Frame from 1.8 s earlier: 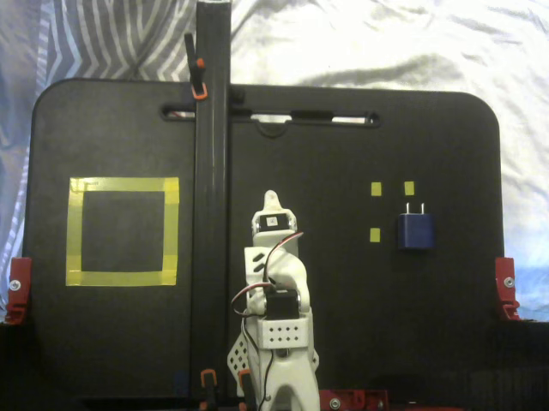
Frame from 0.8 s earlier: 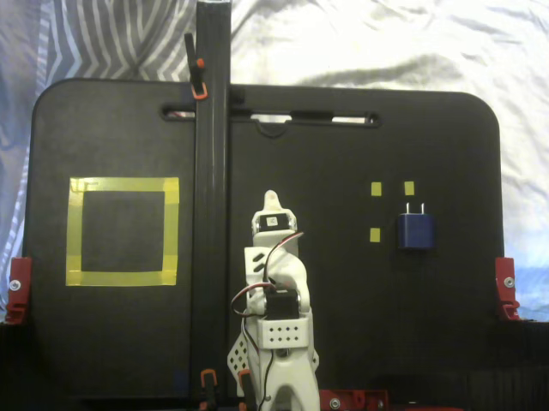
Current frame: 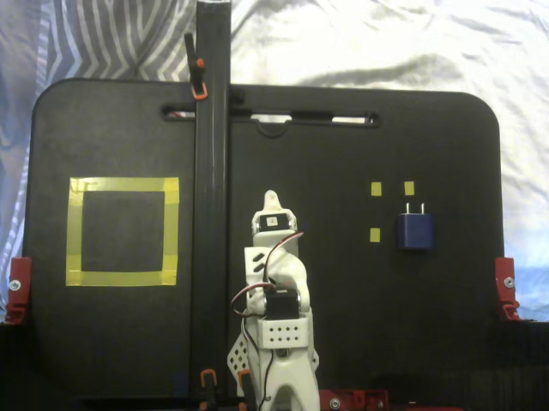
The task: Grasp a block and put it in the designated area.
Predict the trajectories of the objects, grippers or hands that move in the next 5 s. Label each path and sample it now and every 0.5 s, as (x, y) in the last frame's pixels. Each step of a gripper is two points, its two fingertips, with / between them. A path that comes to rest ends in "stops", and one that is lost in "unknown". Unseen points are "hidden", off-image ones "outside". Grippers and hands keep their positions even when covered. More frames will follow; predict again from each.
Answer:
white robot gripper: (271, 192)/(271, 196) (271, 192)/(271, 196) (287, 202)/(289, 205) (304, 211)/(308, 214) (320, 221)/(326, 223) (361, 224)/(369, 227) (402, 228)/(411, 231) (410, 228)/(430, 233) (396, 226)/(433, 234) (382, 224)/(436, 235) (377, 224)/(434, 232)

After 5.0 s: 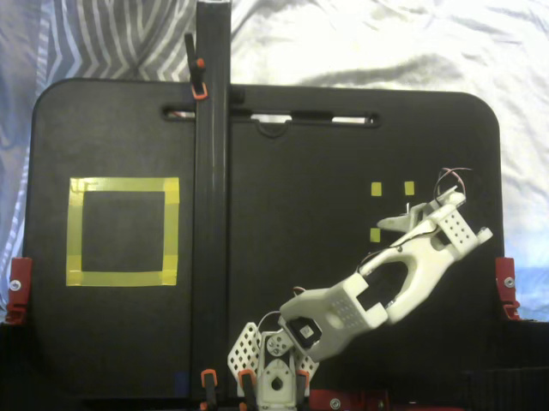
blue plug charger: (415, 229) (418, 229) (413, 228) (404, 220) (368, 194) (304, 168) (232, 168) (185, 187) (153, 211) (130, 229) (130, 228)
white robot gripper: (377, 224)/(434, 232) (396, 228)/(434, 231) (391, 227)/(430, 230) (381, 218)/(420, 223) (345, 188)/(384, 199) (281, 162)/(321, 171) (212, 167)/(249, 166) (167, 190)/(202, 183) (135, 215)/(170, 206) (112, 234)/(147, 223) (112, 234)/(147, 222)

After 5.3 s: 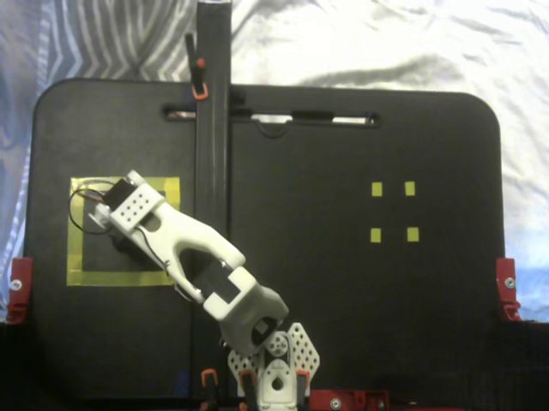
white robot gripper: (112, 232)/(147, 221) (90, 233)/(148, 221) (90, 230)/(145, 217) (91, 223)/(137, 209) (124, 186)/(151, 178) (181, 143)/(194, 137) (237, 109)/(244, 107) (263, 117)/(266, 119) (269, 147)/(270, 151) (269, 176)/(269, 181) (269, 185)/(269, 190)

